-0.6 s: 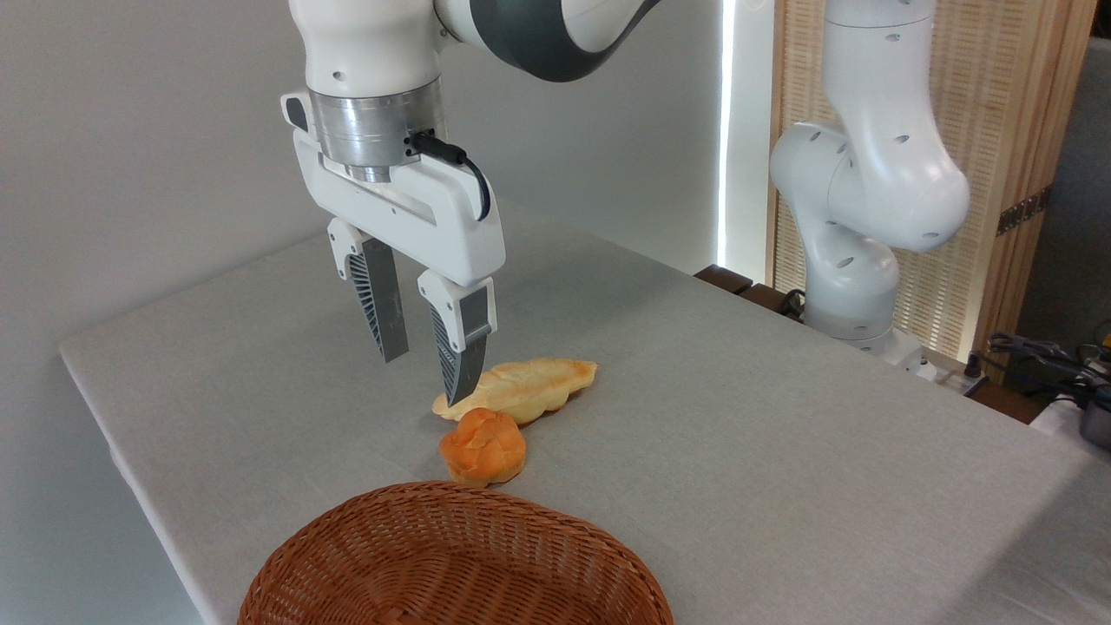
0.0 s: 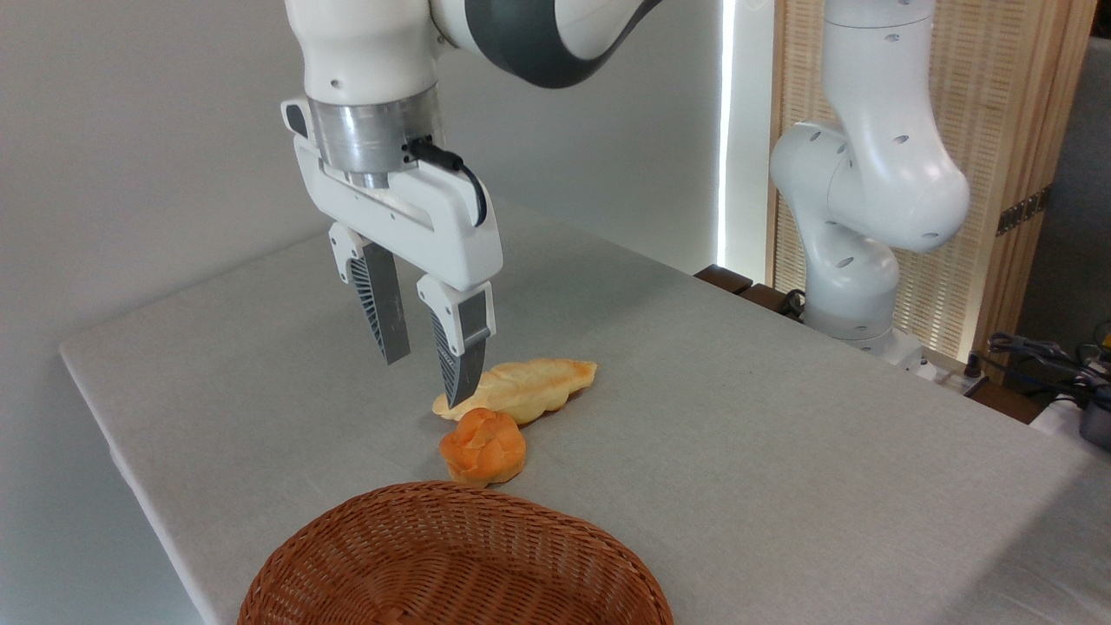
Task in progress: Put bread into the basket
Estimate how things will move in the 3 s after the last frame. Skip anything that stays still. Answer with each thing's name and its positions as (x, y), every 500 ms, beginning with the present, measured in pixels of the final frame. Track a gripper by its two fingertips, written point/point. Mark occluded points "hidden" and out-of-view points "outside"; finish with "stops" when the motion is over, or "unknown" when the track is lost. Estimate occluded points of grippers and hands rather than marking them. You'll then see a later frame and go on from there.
round orange bread roll: (483, 446) (483, 446) (477, 443) (472, 440) (453, 439) (424, 439) (406, 439)
robot gripper: (398, 358)/(462, 403) (440, 387)/(498, 431) (460, 419)/(509, 457) (460, 432)/(505, 469) (440, 430)/(482, 464) (410, 427)/(447, 454) (392, 425)/(425, 448)

